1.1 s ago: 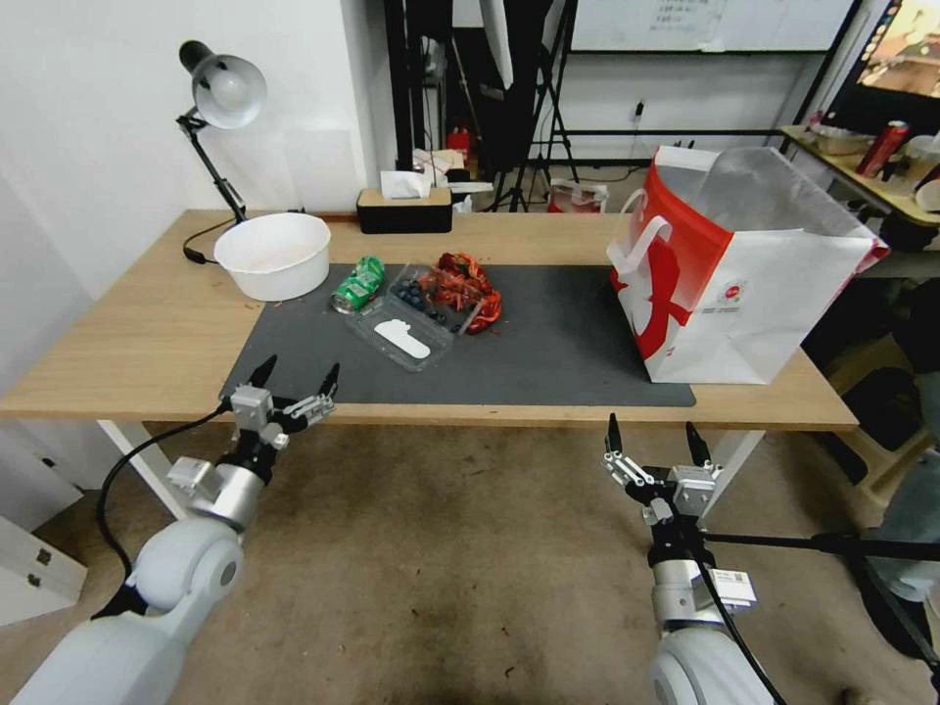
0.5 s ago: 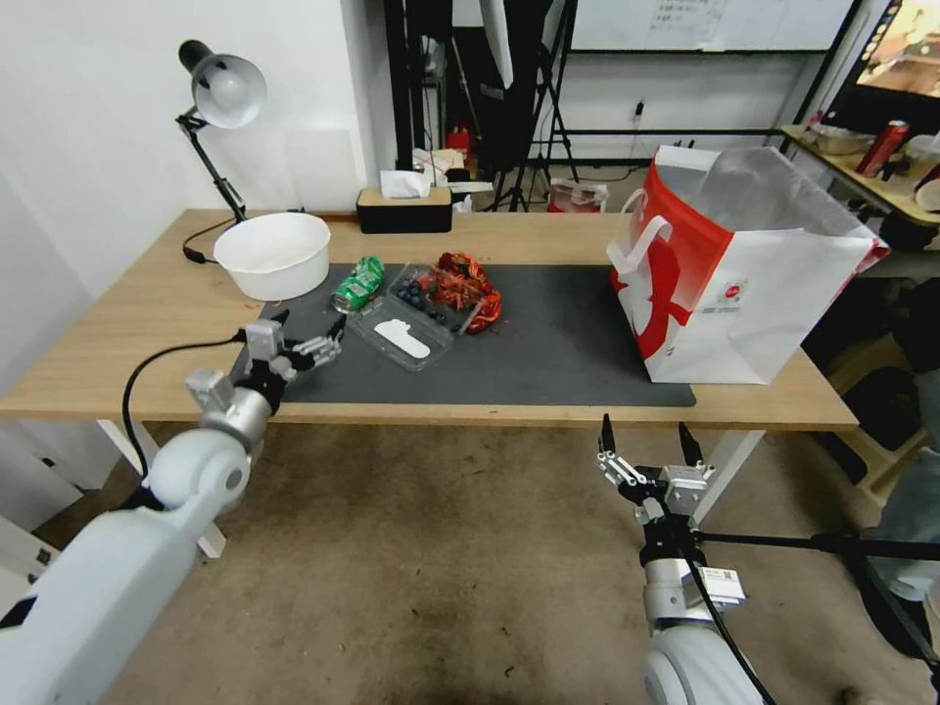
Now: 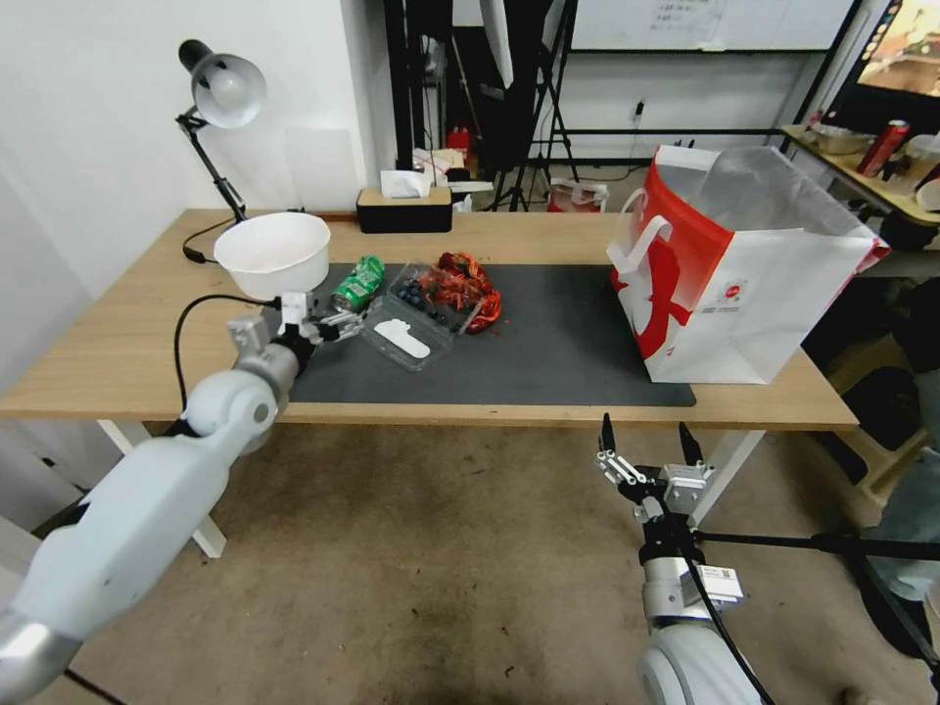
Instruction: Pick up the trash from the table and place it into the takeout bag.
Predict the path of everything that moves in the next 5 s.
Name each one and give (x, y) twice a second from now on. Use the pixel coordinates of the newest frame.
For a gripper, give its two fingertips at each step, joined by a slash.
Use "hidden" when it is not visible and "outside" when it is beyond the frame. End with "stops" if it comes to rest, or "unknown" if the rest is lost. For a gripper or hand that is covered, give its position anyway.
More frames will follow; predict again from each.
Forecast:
crushed green soda can: (357, 285) (357, 285) (360, 283) (362, 281) (375, 248) (466, 179) (585, 160) (706, 155) (795, 169) hidden hidden
robot's left gripper: (316, 304)/(365, 304) (324, 291)/(372, 292) (330, 295)/(373, 294) (340, 296)/(367, 296) (344, 273)/(369, 276) (427, 194)/(452, 204) (593, 135)/(621, 152) (713, 135)/(742, 158) (735, 159)/(771, 189) (671, 124)/(729, 157) (533, 149)/(588, 161)

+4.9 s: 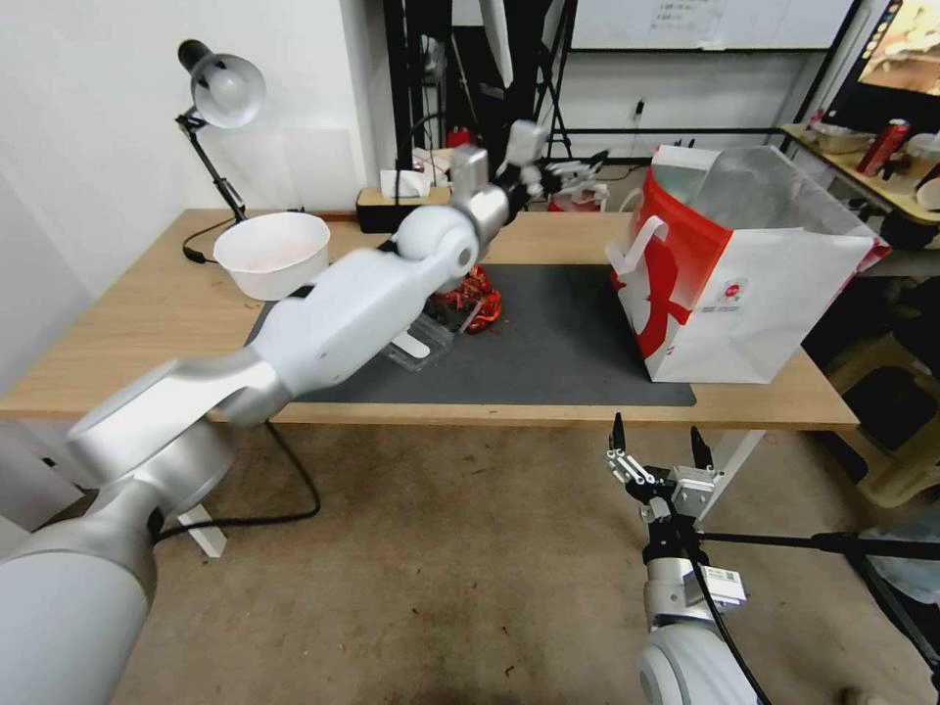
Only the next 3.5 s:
robot's left gripper: (555, 135)/(611, 150) (462, 183)/(513, 190) (371, 233)/(420, 237) (323, 271)/(375, 277) (290, 305)/(348, 313) (263, 354)/(325, 360) (249, 396)/(312, 400) (240, 409)/(304, 413)
robot's right gripper: (690, 428)/(618, 416) (687, 428)/(616, 416) (681, 428)/(610, 417) (676, 429)/(605, 419) (674, 431)/(603, 421) (676, 433)/(606, 423) (673, 433)/(603, 423) (669, 433)/(599, 424)

